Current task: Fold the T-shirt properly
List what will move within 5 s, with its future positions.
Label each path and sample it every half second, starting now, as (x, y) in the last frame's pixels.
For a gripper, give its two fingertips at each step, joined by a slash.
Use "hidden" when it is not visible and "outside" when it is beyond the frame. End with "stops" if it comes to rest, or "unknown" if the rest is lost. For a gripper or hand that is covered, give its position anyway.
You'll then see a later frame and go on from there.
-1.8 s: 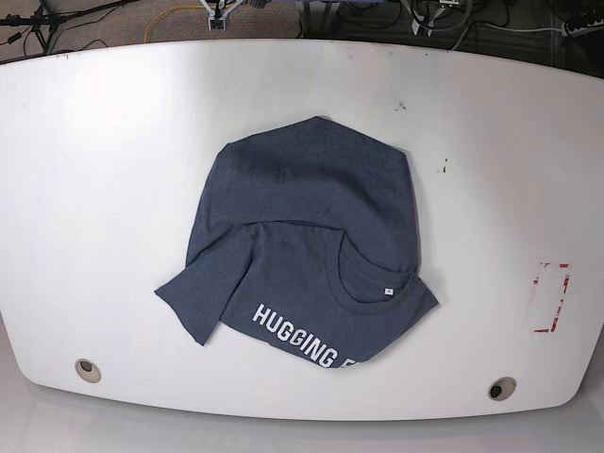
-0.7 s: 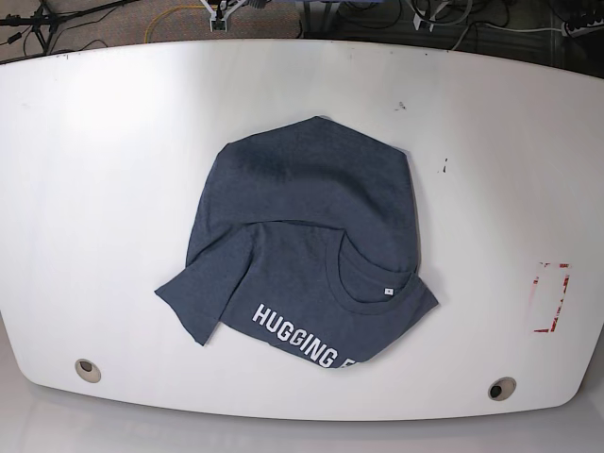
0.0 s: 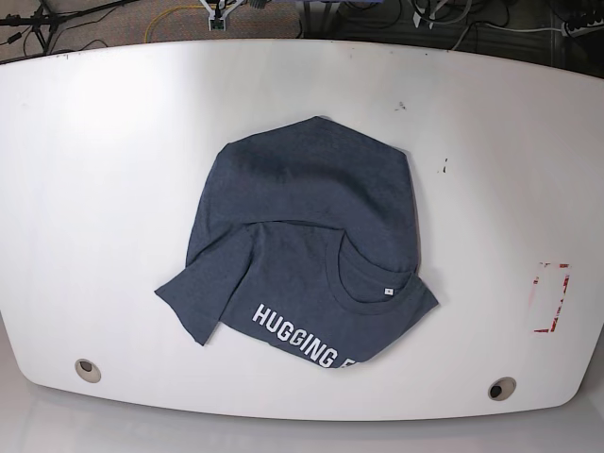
robot's left gripper: outside (424, 5)/(400, 2) outside outside (430, 2)/outside outside (438, 1)/outside (439, 6)/(414, 2) (439, 1)/outside outside outside
robot's right gripper: (239, 0)/outside (240, 1)/(233, 0) outside outside outside outside outside outside outside outside outside

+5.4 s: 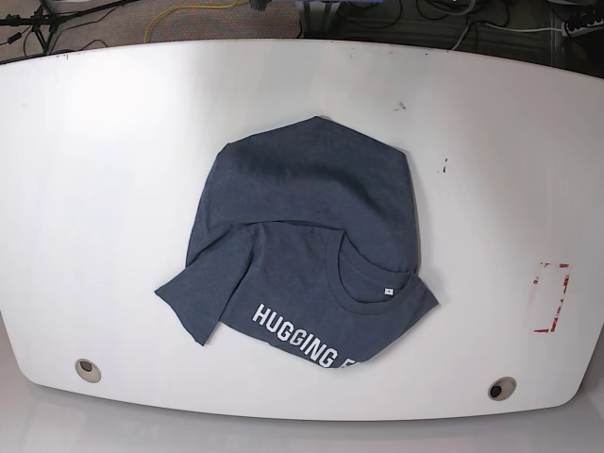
robot's left gripper: outside outside outside outside (490, 13)/(457, 4) (514, 39)/(479, 31) (529, 66)/(494, 61) (535, 104)/(500, 101) (535, 127)/(500, 125) (533, 139)/(497, 137) (525, 152)/(489, 151)
robot's right gripper: outside outside outside outside (213, 3)/(204, 4) (209, 28)/(200, 28) (209, 40)/(200, 41) (208, 70)/(198, 71) (212, 86)/(199, 87) (231, 95)/(218, 96) (244, 114)/(216, 116)

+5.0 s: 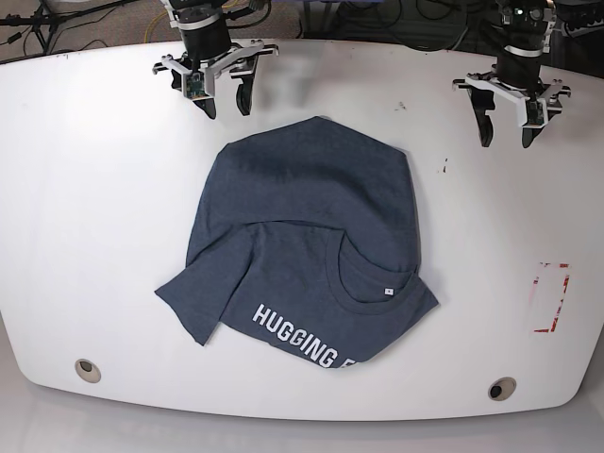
robot's left gripper: (525, 152)/(489, 151) (529, 171)/(490, 172) (541, 177)/(500, 177) (522, 178)/(483, 178) (528, 179)/(489, 178) (533, 182)/(493, 182) stops
robot's right gripper: (244, 114)/(216, 116) (247, 134)/(212, 136) (256, 133)/(222, 137) (239, 149)/(204, 151) (234, 158)/(203, 154) (239, 149)/(208, 145) (238, 148)/(207, 144) (242, 147)/(210, 144) (246, 146)/(215, 142) (252, 149)/(220, 146) (258, 152)/(226, 149)

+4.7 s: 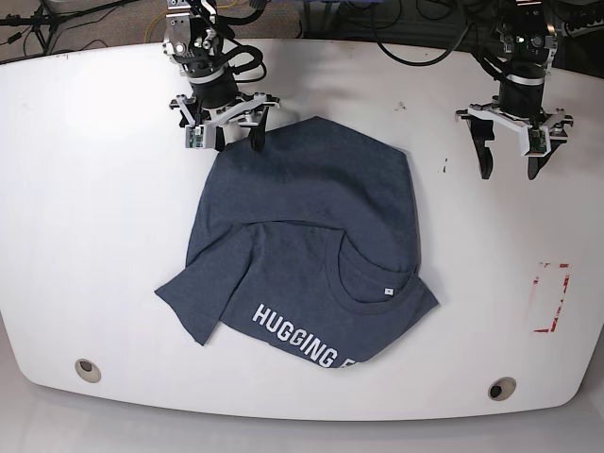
navy blue T-shirt: (304, 245) (304, 245) (304, 245) (304, 246) (303, 248) (303, 250) (304, 254) (304, 260) stops
robot's left gripper: (531, 182)/(491, 182) (532, 183)/(492, 183) (533, 183)/(493, 183) (533, 182)/(492, 182) (533, 181)/(492, 181) (528, 182)/(487, 182) (521, 192)/(480, 191) (503, 215)/(462, 213) (492, 221)/(451, 219) (490, 243)/(451, 242) (484, 246)/(447, 246)
robot's right gripper: (256, 152)/(224, 149) (263, 150)/(232, 148) (266, 152)/(235, 150) (254, 163)/(242, 162) (244, 173)/(243, 173) (244, 176)/(242, 176) (242, 197)/(241, 197) (240, 215)/(239, 215) (234, 231)/(233, 231) (243, 224)/(242, 224) (244, 230)/(242, 230)

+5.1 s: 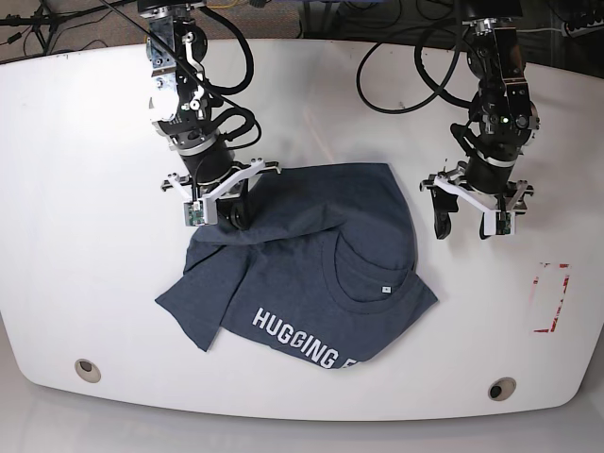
robot's left gripper: (483, 244)/(446, 243) (478, 237)/(442, 237) (471, 242)/(435, 242) (460, 242)/(424, 241) (449, 248)/(414, 248) (453, 248)/(419, 249) (443, 243)/(409, 242) (426, 246)/(403, 245) (418, 248)/(410, 248) (415, 255)/(414, 255) (426, 245)/(424, 245)

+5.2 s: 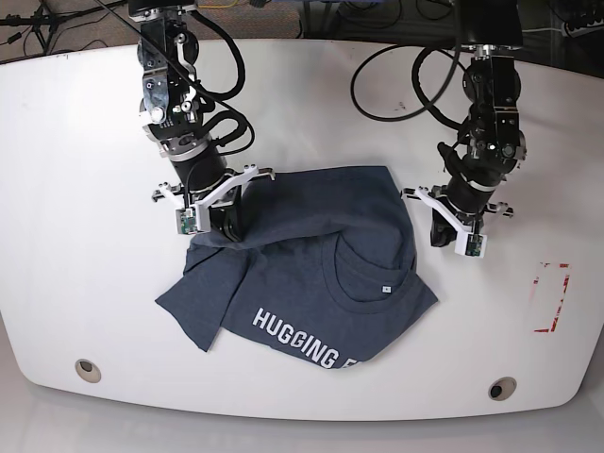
robot's left gripper: (439, 251)/(438, 251) (484, 280)/(483, 280) (479, 288)/(476, 287) (443, 288)/(441, 287) (431, 284)/(410, 280) (441, 270)/(409, 264) (439, 262)/(405, 257) (441, 262)/(408, 258) (436, 269)/(404, 266) (417, 264)/(395, 262) (399, 260)/(398, 260)
robot's right gripper: (237, 238)/(236, 238) (237, 243)/(236, 244) (234, 250)/(233, 250) (219, 276)/(218, 276) (223, 274)/(222, 274) (227, 272)/(226, 272) (228, 273)/(227, 273) (229, 272)/(228, 272) stops

